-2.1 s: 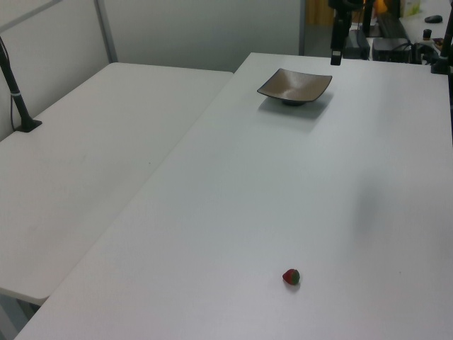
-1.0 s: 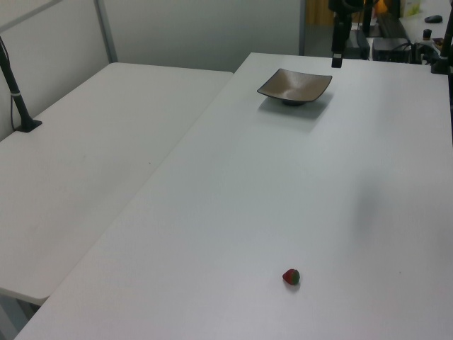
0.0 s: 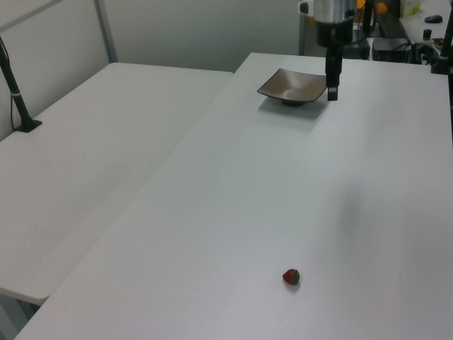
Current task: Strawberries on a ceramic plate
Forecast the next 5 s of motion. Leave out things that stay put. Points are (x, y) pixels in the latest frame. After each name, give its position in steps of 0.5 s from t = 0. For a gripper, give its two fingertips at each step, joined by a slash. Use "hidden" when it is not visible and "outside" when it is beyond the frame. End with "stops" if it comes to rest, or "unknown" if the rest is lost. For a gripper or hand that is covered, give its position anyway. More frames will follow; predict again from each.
red strawberry with green top: (292, 277) (292, 277) (292, 277) (292, 277) (292, 277) (292, 277) (292, 277) (292, 277) (292, 277) (292, 276) (288, 269)
gripper: (334, 83)/(333, 100) (322, 113)/(323, 130) (318, 136)/(320, 154) (319, 152)/(322, 172) (319, 182)/(314, 205) (311, 225)/(301, 249) (304, 245)/(295, 270) (297, 257)/(289, 283) (294, 265)/(289, 285) (292, 272)/(290, 281) (289, 266)/(286, 275)

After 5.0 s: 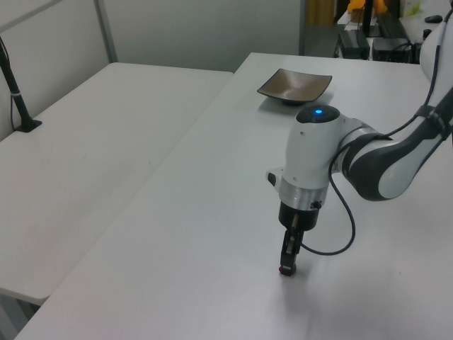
red strawberry with green top: (287, 268) (286, 236) (298, 180) (320, 127) (334, 91) (340, 71) (332, 59) (319, 59) (310, 74) (304, 79) (299, 78)
gripper: (289, 265)/(286, 274) (285, 233)/(281, 241) (299, 179)/(295, 187) (319, 123)/(317, 130) (334, 88)/(334, 94) (341, 69)/(342, 73) (331, 55)/(330, 60) (320, 58)/(317, 62) (310, 72)/(307, 76) (307, 78)/(303, 83) (302, 72)/(297, 77)

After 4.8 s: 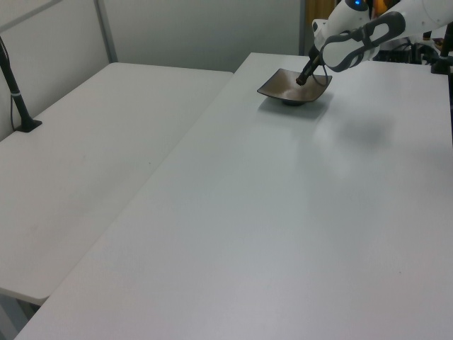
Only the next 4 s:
red strawberry with green top: (301, 81) (295, 75) (291, 89) stops
gripper: (304, 78)/(300, 83) (298, 72)/(293, 76) (297, 75)/(289, 84) (300, 66)/(289, 79) (325, 46)/(318, 54) (370, 22)/(371, 26) (374, 26)/(375, 32) (354, 45)/(352, 57) (341, 50)/(337, 62)

